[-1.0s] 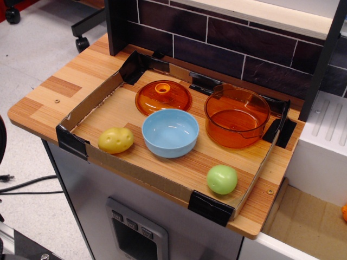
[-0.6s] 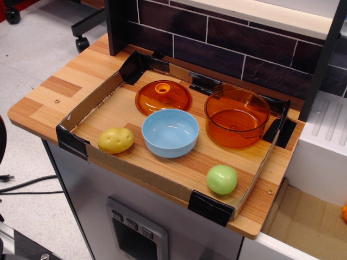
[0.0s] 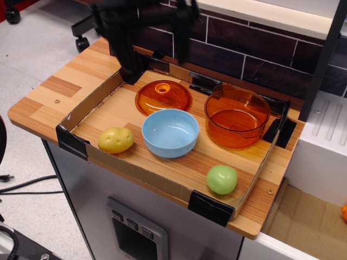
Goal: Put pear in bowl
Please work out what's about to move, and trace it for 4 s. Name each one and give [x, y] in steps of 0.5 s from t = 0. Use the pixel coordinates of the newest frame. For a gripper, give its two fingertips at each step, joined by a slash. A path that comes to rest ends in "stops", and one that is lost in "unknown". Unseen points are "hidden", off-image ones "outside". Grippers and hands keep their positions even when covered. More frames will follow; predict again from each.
green toy pear: [222, 179] [222, 179] [222, 179] [219, 180] [210, 181] [192, 117] [172, 97] [163, 125] [165, 140]
black robot gripper: [132, 73]/[183, 62] [168, 130]/[219, 125] [188, 166]/[237, 161] [194, 190]/[240, 191] [191, 192]/[229, 191] [174, 136]/[213, 125] [158, 117]/[190, 105] [145, 119]/[184, 105] [142, 92]/[188, 72]

